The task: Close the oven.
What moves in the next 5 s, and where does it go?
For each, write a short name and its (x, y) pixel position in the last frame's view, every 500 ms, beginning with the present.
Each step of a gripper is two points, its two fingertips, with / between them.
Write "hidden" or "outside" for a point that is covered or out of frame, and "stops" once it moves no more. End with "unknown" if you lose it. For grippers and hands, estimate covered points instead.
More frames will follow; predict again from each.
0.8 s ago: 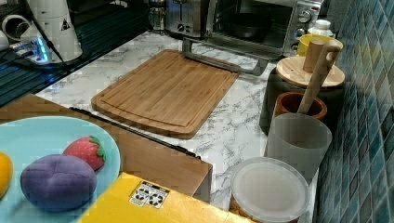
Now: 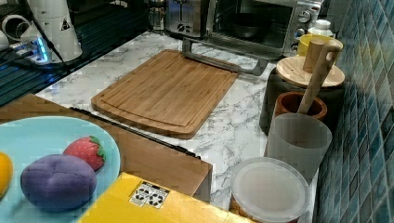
toaster oven glass door: (233, 52) (233, 52) (233, 52) (233, 52) (233, 52) (233, 52) (233, 52) (233, 52) (233, 50) (235, 46) (241, 36)
robot gripper: outside outside (212, 29)/(217, 30) (211, 45)/(216, 46) (209, 61)/(215, 62) (212, 59)/(218, 60) (215, 57)/(220, 58) (217, 55)/(223, 56) (219, 52)/(224, 53) (221, 45)/(227, 46) (225, 33)/(231, 34)

